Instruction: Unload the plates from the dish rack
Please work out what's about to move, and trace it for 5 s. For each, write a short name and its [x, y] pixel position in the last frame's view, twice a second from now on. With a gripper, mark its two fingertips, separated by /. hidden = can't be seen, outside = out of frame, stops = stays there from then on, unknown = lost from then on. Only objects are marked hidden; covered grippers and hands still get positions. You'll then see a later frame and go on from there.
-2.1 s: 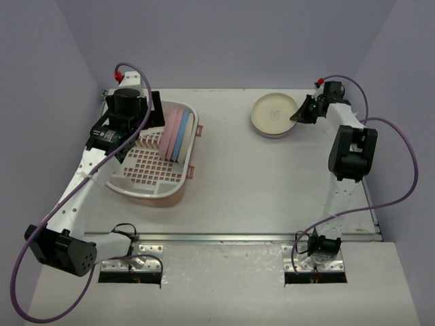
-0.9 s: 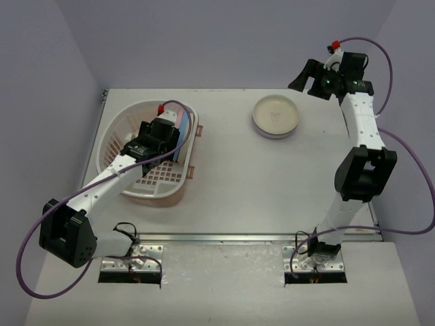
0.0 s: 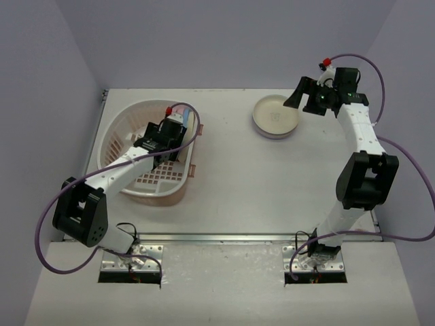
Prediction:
pink plate: [170, 132] hidden hidden hidden [160, 120] [153, 99] [198, 114] [218, 144] [218, 144] [235, 132] [260, 113]
robot's left gripper: [148, 144]/[165, 151] [147, 130]/[162, 134] [153, 129]/[159, 130] [153, 129]/[155, 129] [146, 114]/[146, 114] [139, 94]/[141, 94] [167, 96]/[168, 97] [197, 135]/[198, 136] [197, 136]/[198, 136] [191, 129]/[202, 137] [150, 104]/[175, 110]
robot's right gripper: [285, 104]/[302, 109] [284, 108]/[301, 113] [283, 109]/[300, 115] [282, 110]/[299, 115] [282, 109]/[299, 114] [281, 107]/[296, 111] [252, 110]/[266, 104] [235, 119]/[241, 114] [237, 125]/[241, 120] [240, 124]/[240, 124] [274, 110]/[274, 110]

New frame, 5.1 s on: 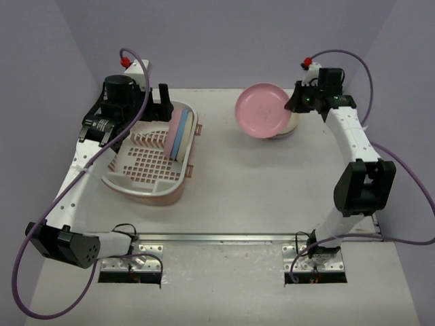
pink plate: [263, 111] [277, 109] [277, 112] stops
pink plate: [173, 133] [173, 133] [173, 133] [173, 133] [173, 133] [173, 133] [173, 133] hidden [173, 132] [170, 127] [167, 98]
robot's left gripper: [145, 103]/[172, 107] [132, 101]/[160, 102] [134, 113]/[161, 114] [149, 130]/[166, 135] [154, 145]/[169, 151] [155, 145]/[170, 151] [151, 130]/[166, 134] [157, 127]/[165, 130] [160, 129]/[162, 129] [158, 119]/[159, 119] [150, 93]/[151, 94]
robot's right gripper: [286, 106]/[286, 106] [299, 113]/[299, 113] [290, 105]/[306, 114] [297, 106]/[317, 113] [294, 126]/[315, 131] [294, 124]/[314, 129] [293, 123]/[312, 128] [292, 124]/[312, 128] [292, 124]/[311, 129] [291, 124]/[310, 129] [288, 124]/[307, 128]

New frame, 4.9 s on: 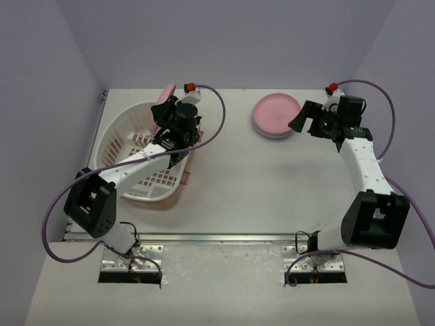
pink plate: [162, 111] [181, 72] [221, 138] [229, 133] [266, 110] [277, 111] stops
blue plate: hidden [179, 139] [179, 139] [179, 139] [179, 139] [179, 139] [179, 139] [182, 133] [182, 128] stops
cream plate: hidden [185, 141] [185, 141] [185, 141] [185, 141] [185, 141] [185, 141] [188, 136] [189, 132] stops
white and pink dish rack: [146, 154] [146, 154] [146, 154] [146, 154] [146, 154] [146, 154] [146, 154] [150, 151] [154, 149] stops
robot's left gripper: [152, 106]/[153, 106] [151, 71]/[152, 71] [200, 127]/[201, 127] [197, 123]/[205, 129] [157, 103]/[184, 110] [164, 122]/[184, 129] [162, 143]/[179, 151] [167, 149]/[183, 156] [165, 137]/[181, 142] [162, 129]/[177, 132] [170, 130]/[180, 132]
robot's right gripper: [290, 124]/[309, 129] [272, 120]/[288, 118] [239, 119]/[253, 108] [241, 123]/[241, 123] [289, 106]/[289, 106] [294, 111]/[301, 114] [290, 107]/[308, 114] [291, 96]/[309, 104] [288, 103]/[306, 110] [287, 106]/[304, 113] [286, 107]/[303, 114]

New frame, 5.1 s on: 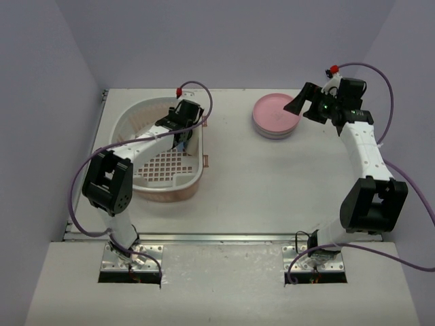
blue plate: [183, 126] [178, 121] [171, 109] [171, 91] [215, 130] [228, 137] [252, 114] [275, 99] [276, 109] stops
robot's left gripper: [173, 128]/[179, 129] [171, 126]/[174, 126] [163, 113]/[165, 114] [154, 72]/[158, 72] [212, 129]/[213, 130] [212, 137]/[214, 138] [171, 104]/[195, 111] [146, 109]/[173, 110] [146, 113]/[173, 114] [169, 108]/[193, 114] [183, 116]/[201, 121]
robot's right gripper: [286, 107]/[303, 114] [285, 108]/[301, 114] [285, 108]/[301, 114] [280, 106]/[297, 109] [245, 116]/[259, 107] [240, 120]/[241, 120] [274, 104]/[274, 104] [294, 101]/[294, 101] [291, 104]/[306, 112] [296, 100]/[314, 108] [293, 113]/[311, 120]

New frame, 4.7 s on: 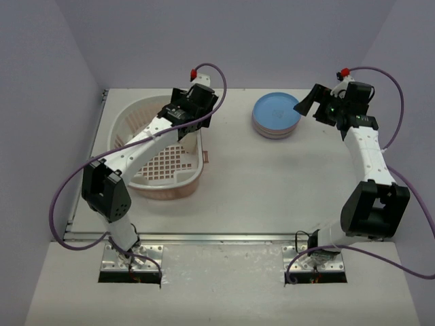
cream plate: [189, 127] [189, 127] [182, 125] [180, 125] [177, 123] [175, 120] [182, 100] [197, 94] [223, 139] [233, 131] [276, 96]
white and pink dish rack: [156, 147] [156, 147] [153, 147] [150, 147] [144, 147] stops
robot's left gripper: [177, 111]/[198, 117] [179, 117]/[195, 121] [169, 120]/[182, 122] [170, 120]/[176, 121] [166, 119]/[167, 119] [173, 111]/[174, 112] [154, 90]/[155, 90] [175, 85]/[177, 85] [208, 124]/[209, 125] [188, 108]/[207, 120] [154, 93]/[180, 98]
robot's right gripper: [296, 107]/[314, 114] [292, 114]/[310, 121] [291, 114]/[308, 121] [291, 114]/[307, 121] [290, 114]/[306, 121] [291, 113]/[307, 120] [289, 111]/[305, 116] [273, 111]/[287, 110] [245, 120]/[255, 112] [251, 120]/[251, 120] [304, 90]/[304, 90]

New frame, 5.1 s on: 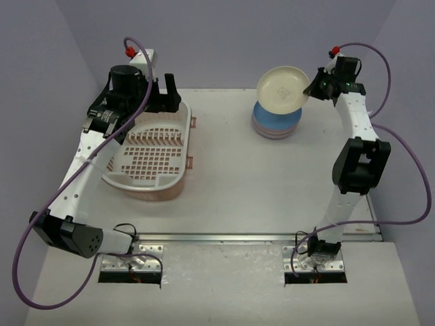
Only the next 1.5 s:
cream plate: [283, 90] [280, 102] [278, 110] [278, 110]
robot's left gripper: [153, 95]/[180, 99] [153, 104]/[179, 108] [149, 118]/[174, 123] [115, 127]/[144, 130]
robot's right gripper: [305, 91]/[305, 91] [291, 103]/[302, 108] [295, 86]/[315, 90] [289, 143]/[311, 141]

